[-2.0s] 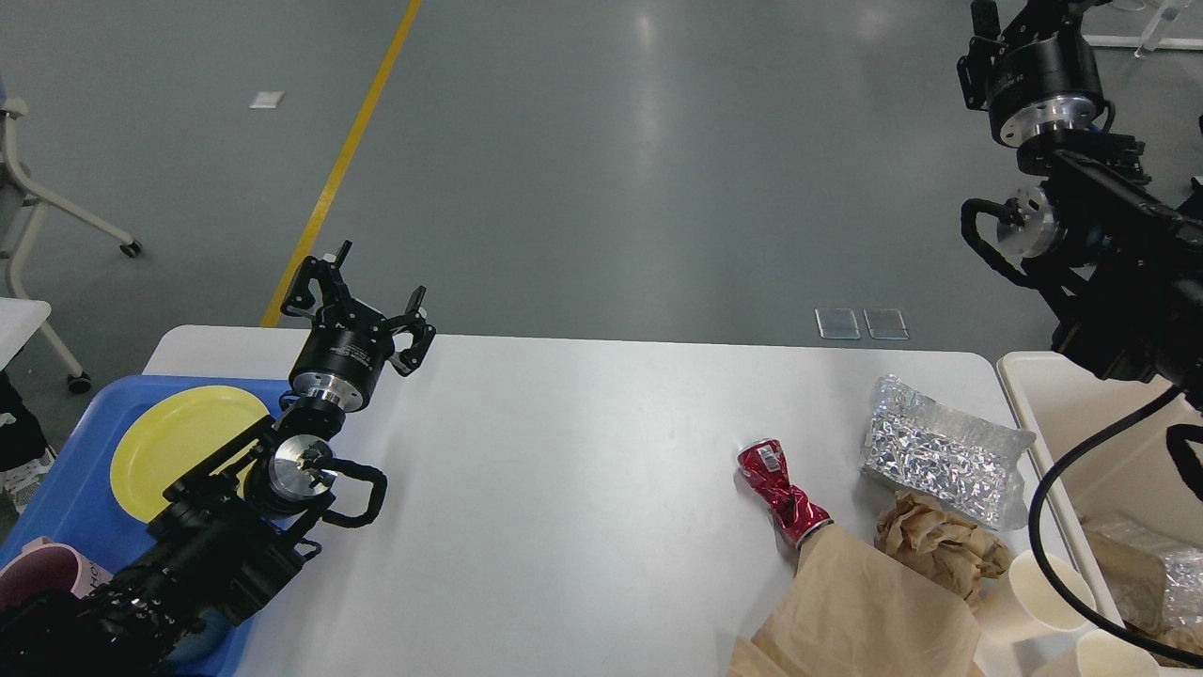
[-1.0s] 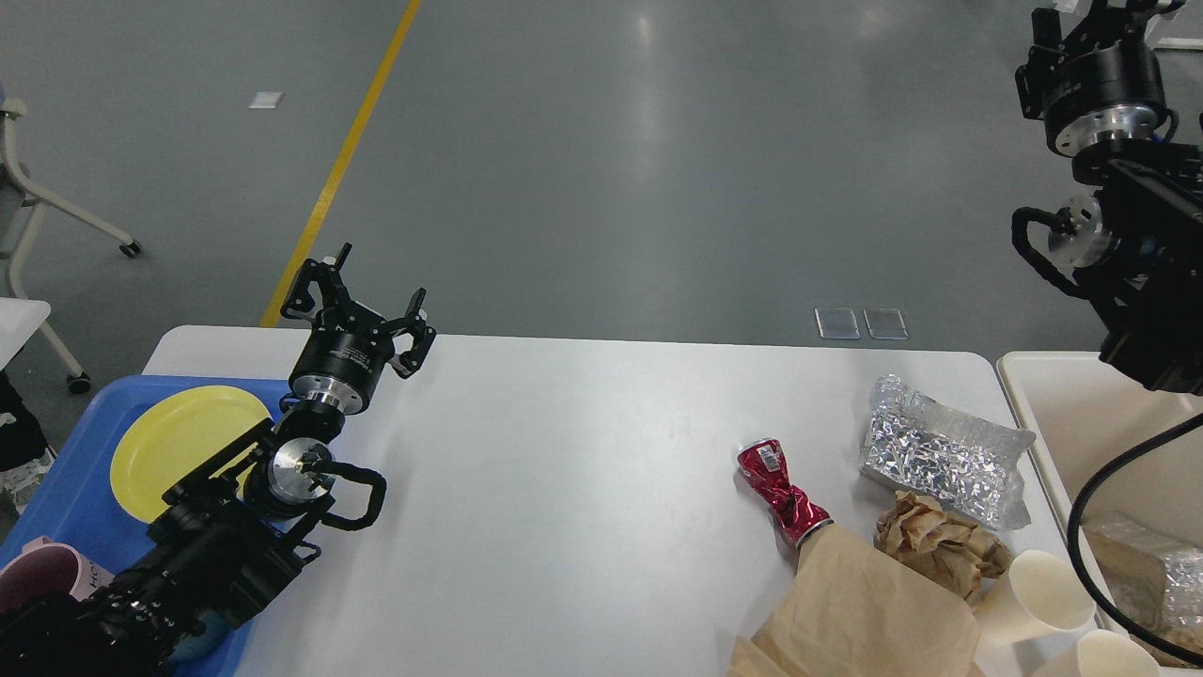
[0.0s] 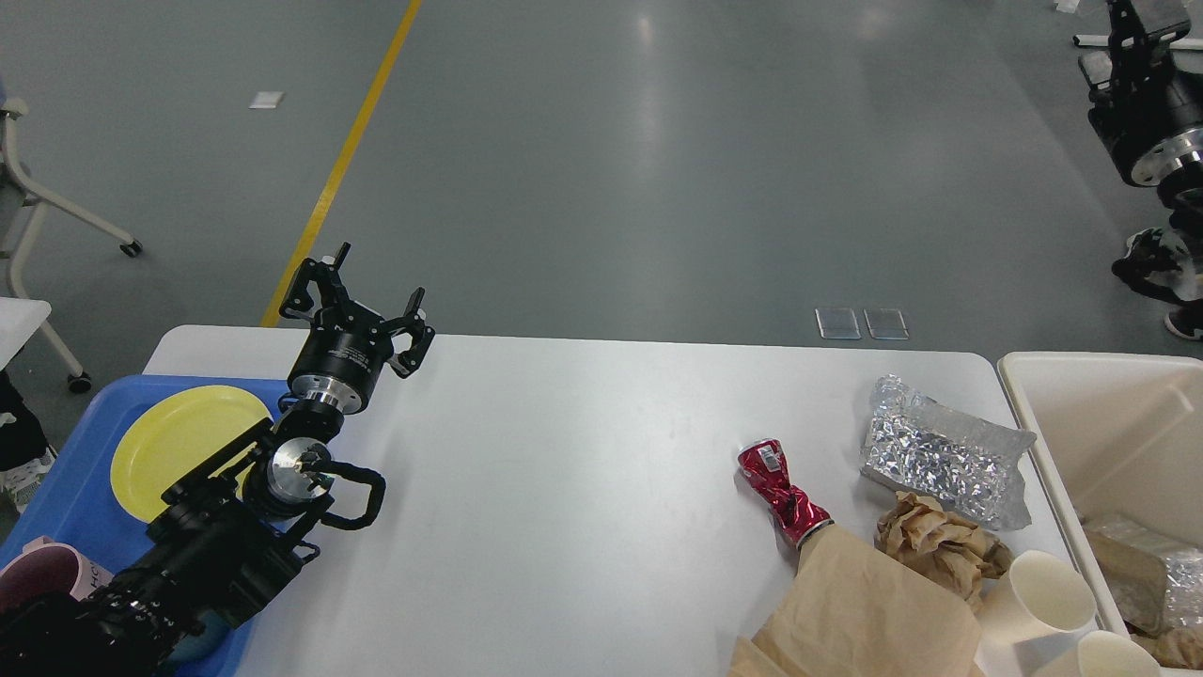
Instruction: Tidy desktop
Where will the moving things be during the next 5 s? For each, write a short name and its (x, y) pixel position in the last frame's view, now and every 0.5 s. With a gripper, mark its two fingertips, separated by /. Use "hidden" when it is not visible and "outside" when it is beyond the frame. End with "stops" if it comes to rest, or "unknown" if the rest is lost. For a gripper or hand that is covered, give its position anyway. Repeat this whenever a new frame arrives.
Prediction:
robot's right gripper: outside/(1085, 45) (997, 129)/(1027, 184) (894, 221)/(925, 284) (869, 453)/(953, 495) (822, 572)/(918, 617) (854, 674)/outside (856, 657)/outside (833, 649)/outside (819, 671)/outside outside (820, 662)/outside

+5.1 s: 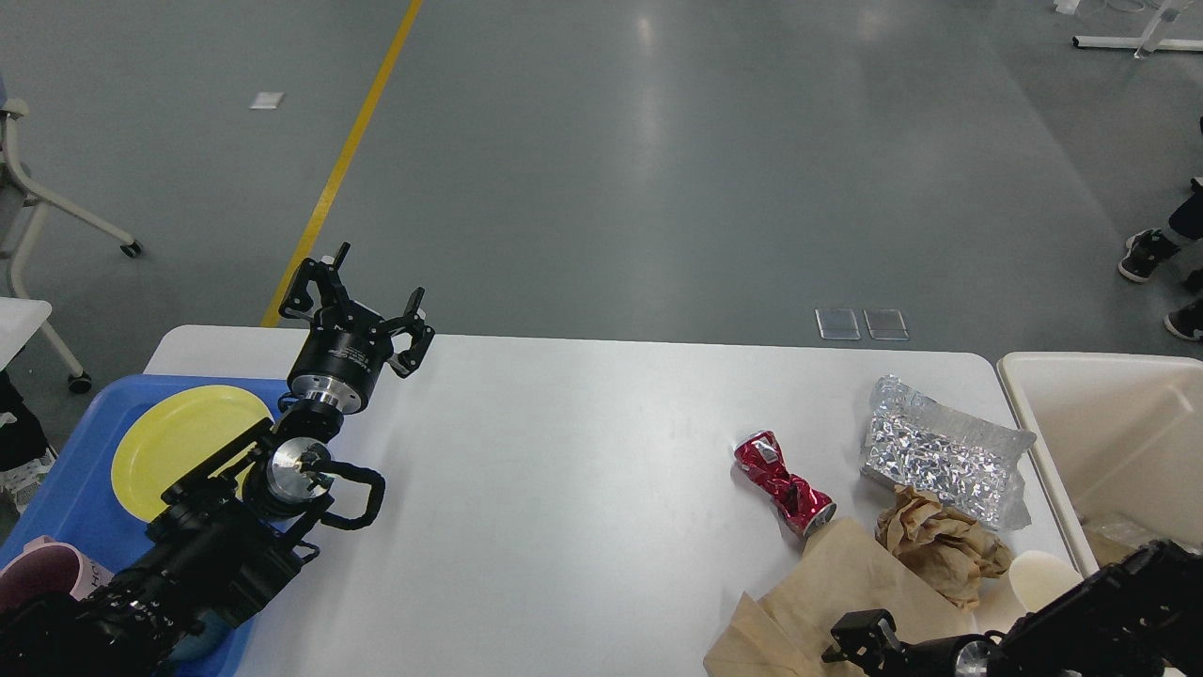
brown paper bag: (840, 615) (839, 615) (833, 615) (831, 615) (851, 548) (867, 441) (972, 339) (1124, 326) (1154, 445) (1151, 482) (1102, 504)
crushed red can: (784, 483) (782, 482) (780, 480) (780, 480) (758, 463) (718, 434) stops
robot's right gripper: (822, 657)/outside (822, 671)/outside outside outside (840, 563)/(840, 563) (883, 477)/(883, 477) (981, 327)/(981, 327) (1191, 343)/(1191, 343) outside outside (1191, 466)/outside

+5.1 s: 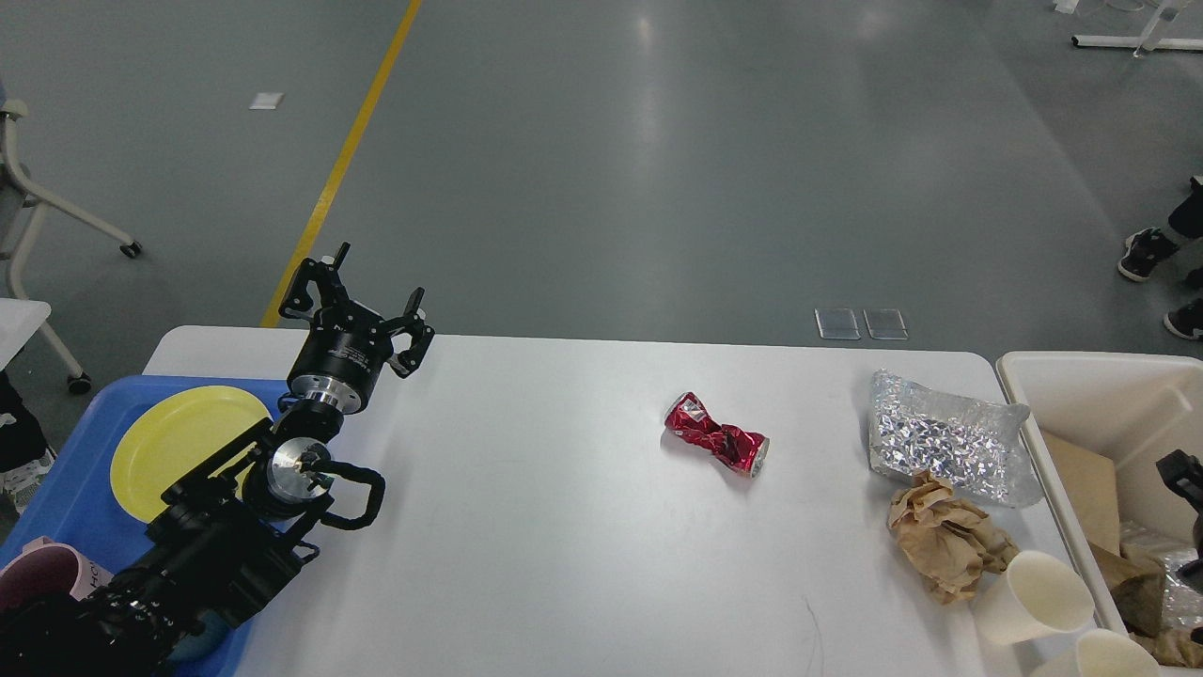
crumpled brown paper ball: (951, 538) (951, 538) (951, 538) (951, 538) (951, 538) (951, 540) (948, 549) (933, 542) (917, 535) (911, 523) (897, 472)
white paper cup: (1034, 598) (1034, 598) (1034, 598) (1034, 598) (1034, 598) (1034, 599) (1034, 603) (1027, 617) (1022, 629) stops
robot's right gripper: (1186, 446)/outside (1113, 317)/(1161, 380) (916, 376)/(992, 403) (836, 463)/(927, 484) (846, 501)/(933, 532) (906, 469)/(987, 495) (932, 507)/(1014, 528) (909, 540)/(987, 559) (899, 543)/(942, 553) (921, 559)/(921, 559) (921, 527)/(921, 527)

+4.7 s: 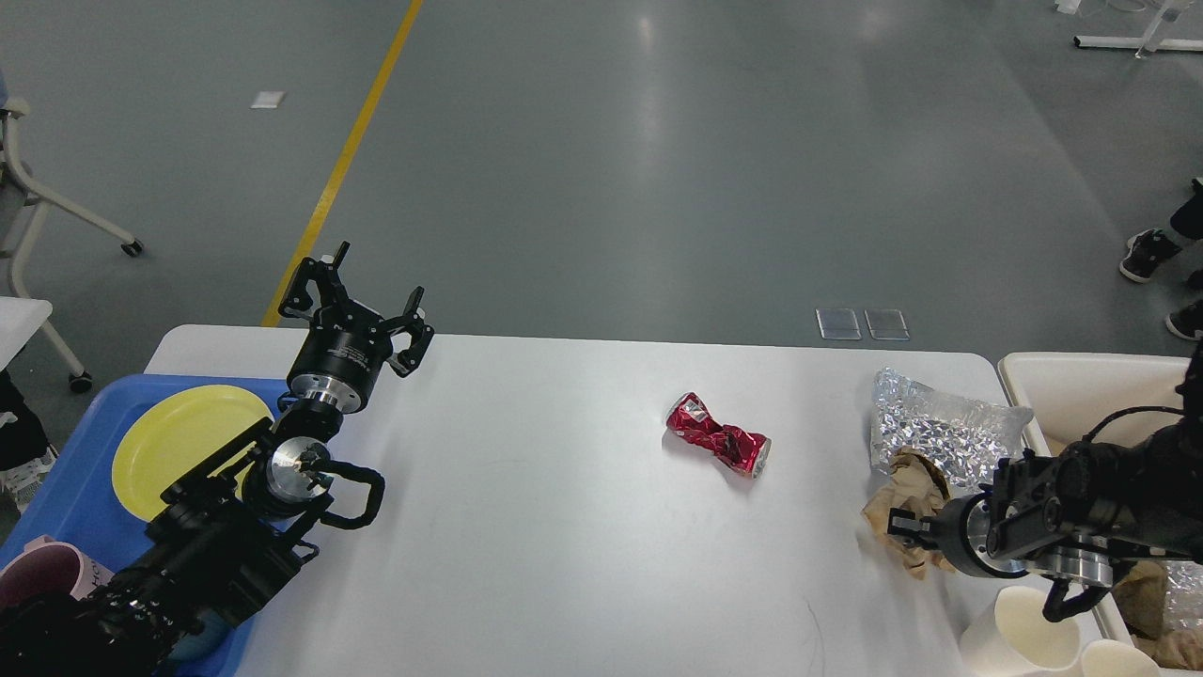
crumpled brown paper ball: (912, 513) (882, 431) (917, 369) (1179, 442) hidden (1162, 579) (1144, 597) stops
robot's right gripper: (915, 545)/(915, 545) (890, 469)/(890, 469) (929, 407)/(929, 407) (1192, 467)/(1192, 467) outside outside (1157, 408)/outside (910, 380)/(983, 414) (842, 434)/(916, 456) (887, 424)/(958, 448) (862, 431)/(931, 451)

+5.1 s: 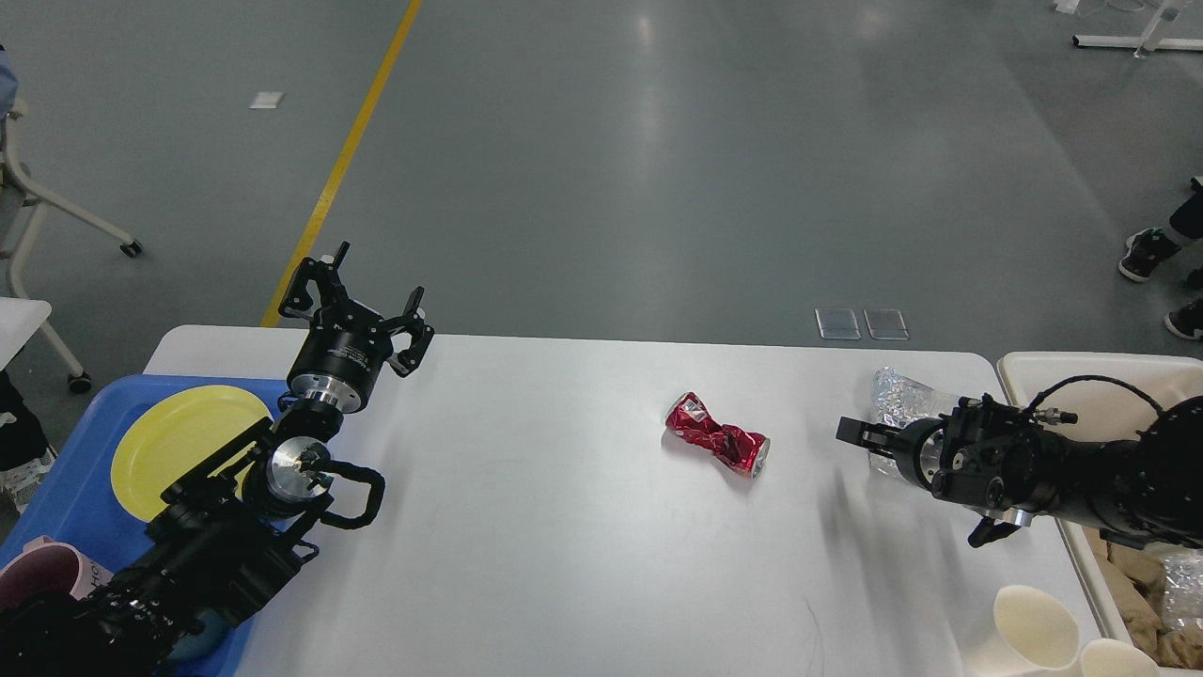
silver foil bag: (953, 440) (952, 437) (941, 430) (940, 409) (933, 364) (1104, 362) (1176, 463) (1133, 548) (1126, 542) stops
robot's right gripper: (853, 431)/(920, 449) (870, 438)/(870, 438) (872, 440)/(872, 440) (900, 409)/(900, 409) (858, 294)/(858, 294) (1083, 325)/(1083, 325) outside (1160, 417)/outside (1095, 351)/(1169, 396) (848, 394)/(919, 434) (870, 426)/(934, 467)

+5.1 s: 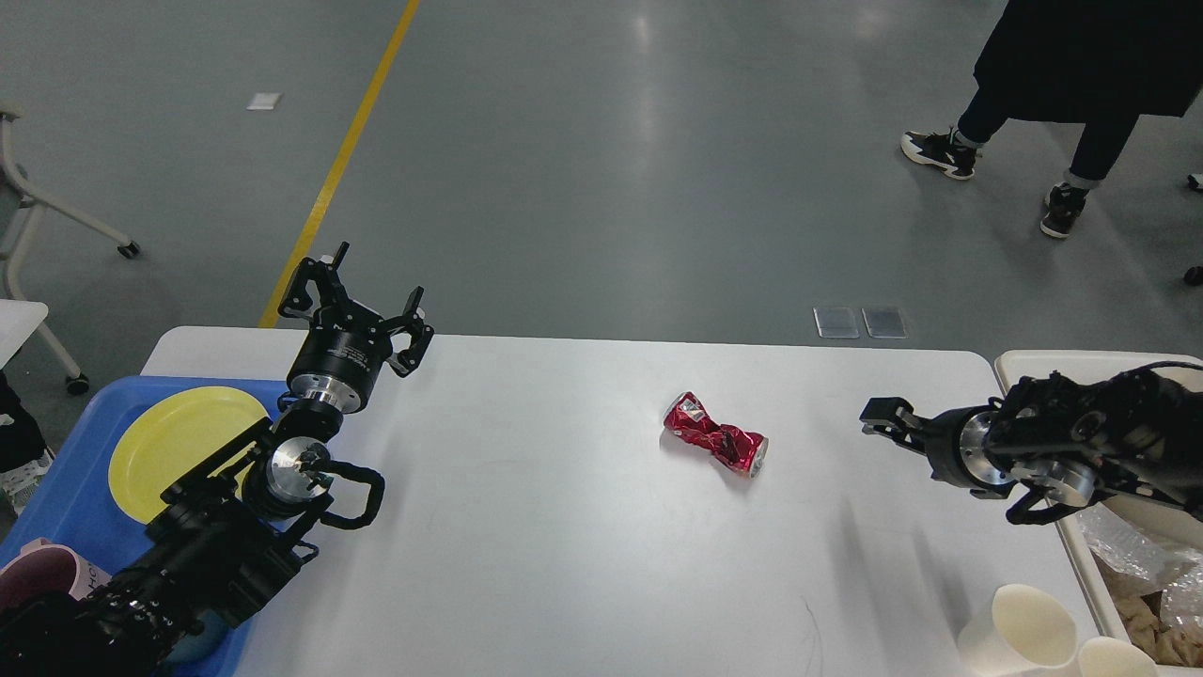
crushed red can: (718, 434) (718, 434) (718, 434) (717, 434) (743, 428) (920, 401) (975, 392) stops
robot's right gripper: (850, 429)/(912, 470) (758, 421)/(810, 466) (751, 435)/(802, 480) (744, 434)/(776, 467) (750, 452)/(750, 452) (754, 448)/(754, 448) (755, 450)/(755, 450) (747, 433)/(782, 470) (812, 360)/(875, 402) (893, 433)/(981, 453) (1015, 578)/(1112, 607)

